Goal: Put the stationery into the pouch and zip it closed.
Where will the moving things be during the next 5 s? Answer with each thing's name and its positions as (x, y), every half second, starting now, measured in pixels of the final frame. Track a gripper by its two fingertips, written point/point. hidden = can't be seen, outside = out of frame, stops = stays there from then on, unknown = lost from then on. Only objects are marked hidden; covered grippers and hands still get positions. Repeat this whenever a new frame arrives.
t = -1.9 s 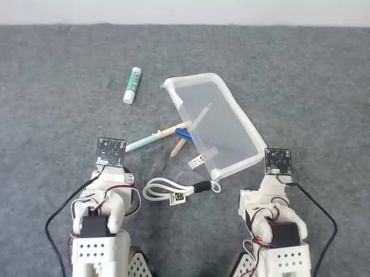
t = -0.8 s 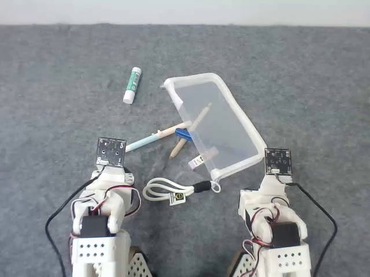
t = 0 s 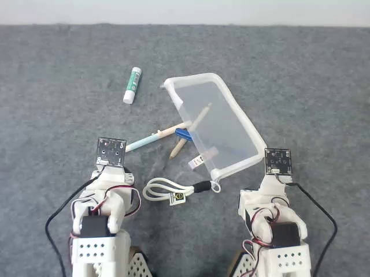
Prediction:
translucent white zipper pouch: (215, 125) (215, 125) (215, 125) (215, 125) (215, 125) (215, 125) (215, 125) (215, 125) (216, 124) (219, 123) (220, 120)
left gripper: (119, 168)/(124, 168) (119, 168)/(124, 168) (118, 165)/(123, 165) (113, 163)/(118, 163) stops
right gripper: (256, 190)/(262, 190) (256, 190)/(262, 190) (253, 190)/(259, 190) (249, 172)/(255, 172) (230, 152)/(236, 152) (208, 166)/(215, 165) (200, 183)/(213, 181) (198, 187)/(216, 184) (201, 184)/(219, 182) (206, 182)/(218, 182) (210, 181)/(217, 181)

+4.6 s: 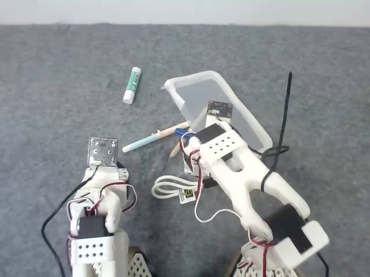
translucent white zipper pouch: (219, 123) (221, 119) (219, 120) (218, 122) (221, 128) (222, 129) stops
right gripper: (207, 182)/(217, 182) (210, 181)/(217, 181) (216, 182)/(222, 180) (224, 184)/(230, 180) (239, 192)/(243, 187) (244, 195)/(248, 189) (244, 195)/(249, 190) (244, 195)/(249, 190) (243, 195)/(249, 191) (244, 199)/(250, 194) (245, 199)/(251, 195)

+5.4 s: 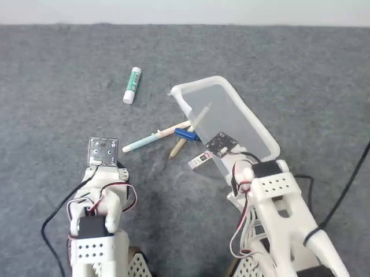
translucent white zipper pouch: (225, 128) (225, 126) (226, 122) (222, 120) (217, 119) (212, 118) (208, 119) (203, 120) (189, 119) (181, 119) (174, 120)
left gripper: (113, 163)/(118, 163) (113, 161)/(119, 160) (110, 159)/(124, 158) (114, 152)/(138, 153) (122, 144)/(154, 147) (129, 136)/(171, 141) (140, 137)/(176, 145) (147, 137)/(176, 147) (142, 135)/(153, 139) (137, 138)/(141, 139) (128, 140)/(132, 140)
right gripper: (245, 200)/(251, 195) (242, 191)/(248, 187) (236, 171)/(241, 168) (223, 164)/(228, 161) (210, 162)/(215, 158) (196, 159)/(201, 155) (191, 157)/(197, 154) (189, 156)/(194, 152) (196, 153)/(201, 149) (205, 148)/(210, 144) (215, 143)/(220, 139)

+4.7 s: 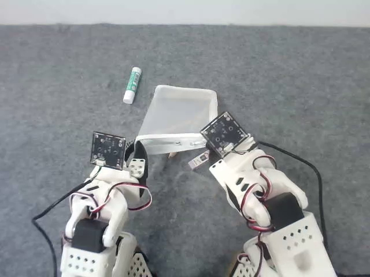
translucent white zipper pouch: (179, 120) (171, 120) (175, 121) (178, 122) (175, 121) (172, 121) (166, 121) (150, 113) (117, 104) (92, 118) (88, 130)
left gripper: (135, 140)/(139, 141) (124, 140)/(128, 140) (120, 140)/(139, 142) (124, 138)/(147, 143) (128, 134)/(143, 140) (126, 130)/(137, 134) (123, 123)/(130, 128) (103, 112)/(111, 117) (66, 104)/(74, 111) (43, 122)/(50, 123) (45, 132)/(50, 132)
right gripper: (209, 145)/(214, 141) (218, 141)/(223, 137) (220, 141)/(225, 137) (221, 138)/(226, 134) (220, 144)/(234, 136) (222, 144)/(253, 130) (223, 145)/(262, 128) (224, 145)/(261, 131) (226, 143)/(262, 132) stops

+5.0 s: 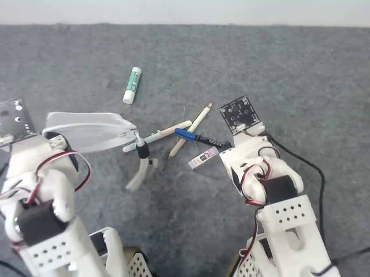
blue and black marker: (209, 141) (209, 141) (209, 141) (209, 141) (209, 143) (207, 150) (209, 148) stops
small pink pencil lead case: (203, 158) (203, 158) (203, 158) (203, 158) (203, 158) (198, 165) stops
left gripper: (45, 132)/(50, 132) (45, 138)/(51, 140) stops
right gripper: (226, 143)/(262, 132) (208, 140)/(234, 126) (194, 144)/(216, 128) (192, 147)/(210, 131) (193, 150)/(210, 135) (197, 151)/(205, 143) (200, 146)/(206, 141) (200, 146)/(206, 141) (199, 146)/(206, 141) (199, 143)/(205, 138) (199, 137)/(205, 133)

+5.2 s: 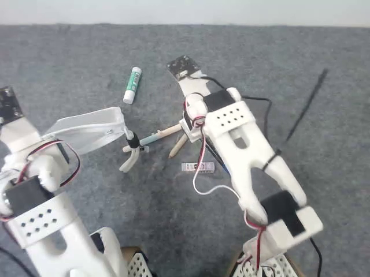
translucent white zipper pouch: (84, 131) (84, 131) (84, 131) (85, 131) (93, 129) (99, 127) stops
blue and black marker: (209, 145) (203, 138) (177, 133) (150, 119) (132, 121) (127, 125) (125, 131) (120, 133) (115, 133) (116, 137) (117, 142)
left gripper: (45, 139)/(50, 140) (45, 139)/(50, 140) (45, 139)/(50, 140) (46, 138)/(51, 140) (56, 135)/(62, 136) (63, 132)/(69, 133) (65, 131)/(71, 132) (65, 131)/(71, 132) (64, 131)/(71, 132) (63, 132)/(69, 133) (62, 133)/(68, 134)
right gripper: (199, 134)/(205, 130) (191, 122)/(198, 119) (163, 115)/(171, 110) (130, 97)/(142, 89) (115, 99)/(127, 92) (111, 104)/(124, 97) (110, 112)/(123, 104) (104, 115)/(116, 106) (99, 118)/(110, 108) (101, 129)/(112, 117) (102, 140)/(113, 125)

